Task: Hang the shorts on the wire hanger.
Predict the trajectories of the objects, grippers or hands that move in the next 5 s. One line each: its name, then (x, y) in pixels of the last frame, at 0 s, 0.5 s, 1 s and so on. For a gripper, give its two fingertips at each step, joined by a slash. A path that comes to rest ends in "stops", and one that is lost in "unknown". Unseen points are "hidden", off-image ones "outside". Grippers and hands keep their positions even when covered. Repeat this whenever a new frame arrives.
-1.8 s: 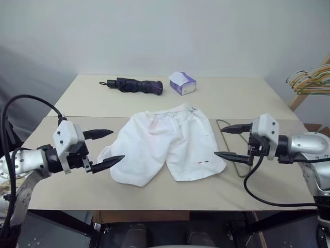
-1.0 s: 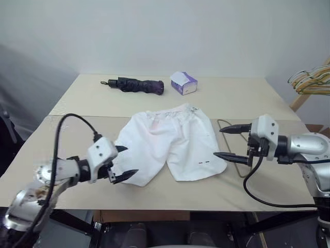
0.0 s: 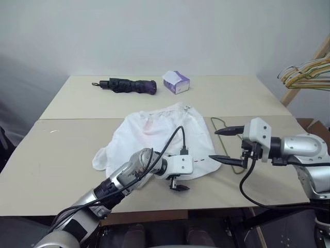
white shorts: (161, 145) (160, 144) (154, 143) (136, 142) (129, 141) (127, 142) (124, 142) (118, 143) (116, 144) (121, 144) (126, 144)
left gripper: (186, 168)/(190, 189) (184, 168)/(184, 175) (166, 159)/(166, 163) (121, 147)/(121, 153) (113, 145)/(112, 163) (131, 160)/(133, 183) (133, 173)/(135, 186) (118, 174)/(119, 181) (107, 174)/(108, 178) (108, 172)/(109, 177) (109, 171)/(110, 175)
right gripper: (214, 133)/(208, 156) (214, 132)/(209, 155) (214, 131)/(208, 154) (212, 132)/(206, 156) (209, 134)/(203, 157) (207, 135)/(201, 158) (200, 134)/(196, 157) (187, 133)/(187, 155) (174, 134)/(177, 153) (178, 140)/(180, 151) (181, 146)/(183, 148)

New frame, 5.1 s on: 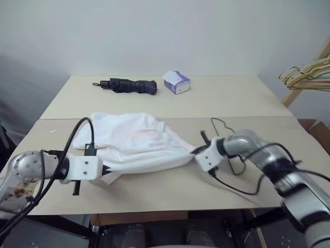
white shorts: (131, 146) (144, 161) (138, 88) (143, 103) (148, 119) (148, 148) (147, 166) (150, 167) (150, 167) (150, 167) (144, 169)
green wire hanger: (234, 144) (221, 140) (224, 138) (221, 138) (217, 137) (218, 140) (219, 141) (222, 141) (222, 141) (227, 132) (207, 94)
left gripper: (111, 168)/(112, 172) (106, 178)/(107, 183) (91, 42)/(90, 45) (102, 84)/(100, 88) (113, 126)/(111, 131) (112, 186)/(113, 191) (113, 206)/(105, 227) (115, 136)/(118, 166) (133, 127)/(139, 154) (139, 115)/(147, 141) (147, 98)/(157, 117)
right gripper: (190, 152)/(191, 154) (202, 172)/(202, 178) (181, 51)/(182, 54) (188, 87)/(190, 91) (195, 123)/(197, 128) (197, 159)/(199, 163) (201, 175)/(204, 193) (234, 142)/(223, 160) (230, 152)/(228, 154) (238, 147)/(237, 151) (235, 97)/(234, 100)

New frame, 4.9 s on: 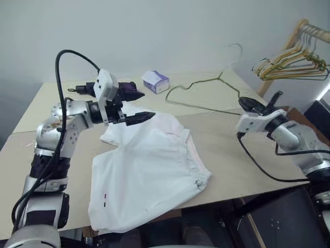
white shorts: (145, 168) (137, 173) (136, 174) (136, 174) (136, 174) (136, 174) (137, 174) (137, 174) (138, 173) (140, 171) (141, 171)
green wire hanger: (212, 92) (185, 102) (190, 106) (186, 112) (182, 117) (178, 122) (180, 125) (179, 122) (176, 127) (172, 125) (170, 125)
left gripper: (145, 95)/(156, 114) (156, 112)/(163, 130) (159, 121)/(162, 132) (156, 120)/(158, 135) (153, 118)/(154, 139) (154, 118)/(154, 143) (155, 122)/(155, 144) (154, 134)/(154, 135) (151, 137)/(151, 138) (146, 136)/(146, 138) (142, 136)/(142, 138)
right gripper: (239, 98)/(239, 101) (216, 96)/(214, 99) (215, 95)/(214, 98) (212, 102)/(212, 106) (209, 110)/(209, 113) (205, 119)/(205, 121) (206, 123)/(206, 125) (207, 122)/(207, 124) (206, 118)/(205, 132) (213, 112)/(210, 132) (214, 113)/(211, 137)

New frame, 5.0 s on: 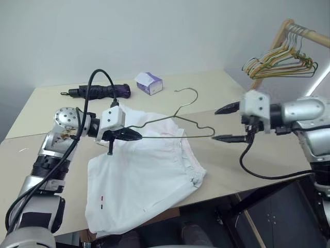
white shorts: (141, 171) (142, 170) (143, 169) (144, 169) (146, 168) (147, 167) (150, 166) (153, 164) (156, 159) (159, 154) (146, 157)
green wire hanger: (170, 125) (174, 125) (176, 126) (194, 135) (212, 144) (226, 151) (220, 148) (213, 148) (213, 133) (213, 117) (182, 114)
left gripper: (142, 136)/(142, 138) (145, 134)/(145, 137) (147, 134)/(147, 136) (146, 131)/(148, 142) (146, 129)/(150, 148) (145, 127)/(151, 152) (144, 127)/(150, 152) (142, 127)/(148, 152) (141, 126)/(147, 151) (141, 126)/(146, 151) (131, 94)/(138, 122)
right gripper: (214, 113)/(211, 137) (208, 127)/(207, 140) (203, 138)/(202, 142) (213, 156)/(212, 159) (222, 173)/(221, 176) (229, 186)/(228, 189) (226, 180)/(225, 183) (223, 177)/(221, 180) (224, 163)/(222, 166) (225, 149)/(224, 151) (207, 137)/(206, 140)

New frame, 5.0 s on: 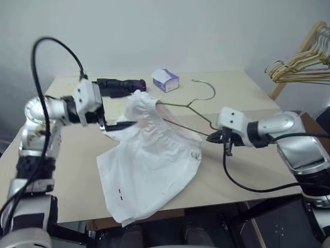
white shorts: (146, 157) (144, 161) (141, 165) (140, 165) (139, 166) (139, 166) (141, 167) (151, 166) (155, 166) stops
green wire hanger: (182, 114) (174, 125) (171, 128) (170, 124) (168, 119) (168, 116) (165, 119) (158, 126) (154, 130) stops
left gripper: (131, 94)/(138, 122) (141, 109)/(138, 134) (141, 123)/(138, 134) (136, 129)/(136, 132) (135, 130)/(136, 132) (136, 130)/(137, 133) (134, 134)/(135, 137) (129, 140)/(130, 142) (127, 144)/(128, 146) stops
right gripper: (207, 137)/(206, 140) (204, 142)/(203, 146) (203, 144)/(202, 148) (218, 135)/(212, 149) (214, 135)/(208, 151) (193, 145)/(192, 152) (186, 147)/(188, 150) (199, 141)/(200, 144) (204, 140)/(206, 142) stops

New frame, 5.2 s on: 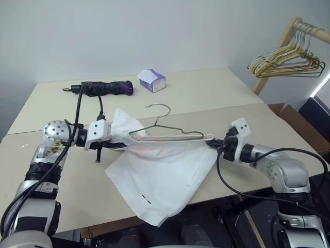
white shorts: (157, 166) (158, 166) (166, 160) (180, 151) (183, 150) (183, 150) (191, 151) (227, 147) (284, 138) stops
green wire hanger: (155, 132) (157, 142) (165, 130) (176, 114) (180, 114) (181, 114) (210, 117) (235, 124) hidden hidden hidden
left gripper: (127, 144)/(128, 146) (126, 147)/(127, 150) (134, 137)/(135, 140) (142, 124)/(143, 126) (146, 124)/(146, 126) (148, 118)/(149, 128) (139, 84)/(148, 106) (144, 62)/(162, 82) (165, 60)/(182, 80) (164, 60)/(181, 80) (162, 58)/(180, 78)
right gripper: (206, 141)/(207, 143) (205, 141)/(207, 144) (207, 127)/(203, 135) (221, 106)/(215, 125) (212, 118)/(210, 125) (209, 127)/(208, 130) (223, 148)/(223, 151) (258, 143)/(257, 148) (321, 104)/(315, 118) (327, 121)/(326, 124) (318, 119)/(321, 124)

